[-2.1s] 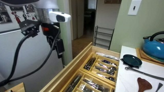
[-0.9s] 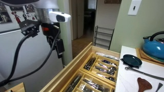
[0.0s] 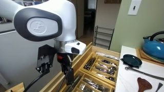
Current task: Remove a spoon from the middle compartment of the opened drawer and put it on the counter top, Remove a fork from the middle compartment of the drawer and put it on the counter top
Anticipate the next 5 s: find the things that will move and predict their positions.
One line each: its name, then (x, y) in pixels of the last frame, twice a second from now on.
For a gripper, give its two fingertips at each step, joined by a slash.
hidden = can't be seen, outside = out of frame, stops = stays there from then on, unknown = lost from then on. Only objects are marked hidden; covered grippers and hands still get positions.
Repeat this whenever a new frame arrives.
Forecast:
gripper: (69, 84)/(64, 72) (70, 85)/(65, 73) (79, 89)/(74, 75) (81, 89)/(77, 76) (88, 78)/(83, 68) (96, 72)/(90, 64) (98, 71)/(92, 64) (99, 69)/(94, 61) (100, 70)/(96, 62) (102, 71)/(99, 64) (103, 70)/(101, 67)

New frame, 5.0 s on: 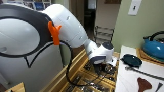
silver spoon: (105, 70) (105, 70) (105, 70) (105, 70) (105, 70) (105, 70) (105, 70) (104, 70) (103, 69) (102, 71) (106, 71)
gripper: (103, 70)/(101, 67) (104, 71)/(102, 67) (105, 72)/(104, 69) (105, 72)/(104, 70) (106, 72)/(105, 70) (106, 69)/(105, 69) (106, 68)/(106, 68) (106, 68)/(106, 68) (102, 67)/(102, 66) (101, 71)/(100, 70) (102, 71)/(101, 71)

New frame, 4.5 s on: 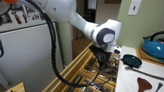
silver spoon: (101, 71) (106, 71) (111, 72) (119, 76) (125, 82) (127, 85) (128, 85) (129, 84) stops
gripper: (101, 71)/(100, 70) (101, 71)/(101, 71) (111, 71)/(110, 71) (121, 74)/(120, 74) (129, 82)/(128, 82) (128, 86)/(127, 86) (131, 87)/(124, 86) (131, 75)/(116, 72) (120, 71)/(106, 66) (110, 71)/(99, 66) (93, 78)/(88, 70)

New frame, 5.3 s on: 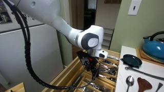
gripper: (93, 79)/(88, 71) (95, 82)/(90, 73) (94, 84)/(92, 78) (95, 85)/(93, 77) (95, 83)/(94, 78) (97, 86)/(95, 80) (95, 88)/(94, 83) (96, 88)/(94, 82) (96, 88)/(95, 82) (98, 87)/(97, 82) (96, 87)/(96, 82)

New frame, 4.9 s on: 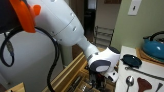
silver fork: (96, 86) (96, 86) (96, 86) (96, 86) (96, 85) (96, 83) (97, 80) (95, 80) (95, 81) (102, 85) (113, 86)
gripper: (97, 87)/(96, 82) (95, 87)/(95, 82) (95, 87)/(95, 83) (95, 87)/(95, 85) (95, 84)/(95, 83) (95, 82)/(95, 81) (96, 80)/(96, 79) (96, 81)/(96, 80) (98, 80)/(97, 79) (105, 82)/(104, 81) (119, 86)/(118, 85)

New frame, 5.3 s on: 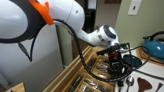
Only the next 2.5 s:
silver fork: (120, 86) (122, 85) (123, 84) stops
gripper: (122, 86)/(121, 86) (124, 85)/(123, 84) (129, 83)/(122, 83) (129, 70)/(114, 68) (131, 60)/(116, 56) (133, 56)/(117, 51)

